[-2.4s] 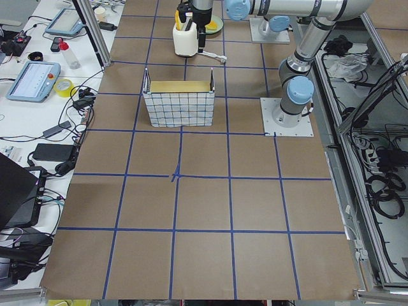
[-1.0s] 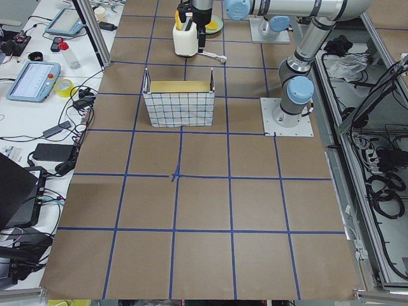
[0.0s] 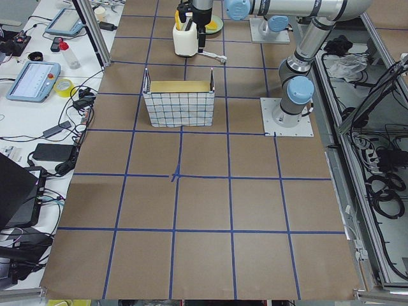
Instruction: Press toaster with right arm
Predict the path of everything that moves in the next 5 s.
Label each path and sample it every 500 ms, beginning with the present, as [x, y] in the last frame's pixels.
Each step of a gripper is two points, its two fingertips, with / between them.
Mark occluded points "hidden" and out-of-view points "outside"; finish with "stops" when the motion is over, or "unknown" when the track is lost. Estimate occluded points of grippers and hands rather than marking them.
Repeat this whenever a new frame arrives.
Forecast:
robot's right gripper: outside outside outside outside [185, 2]/[185, 2] [188, 8]/[188, 8] [191, 7]/[191, 7] [194, 6]/[194, 6] [195, 6]/[195, 6] stops

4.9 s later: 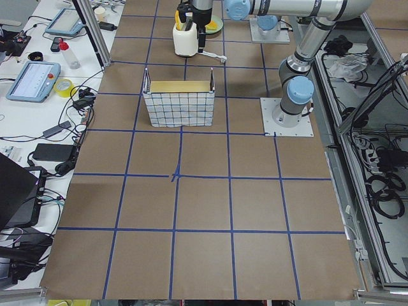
robot's right gripper: [196, 8]/[196, 8] [196, 9]/[196, 9] [194, 9]/[195, 9] [194, 11]/[194, 11] [196, 14]/[196, 14] [196, 16]/[196, 16] [196, 16]/[196, 16] [193, 6]/[193, 6] outside outside outside

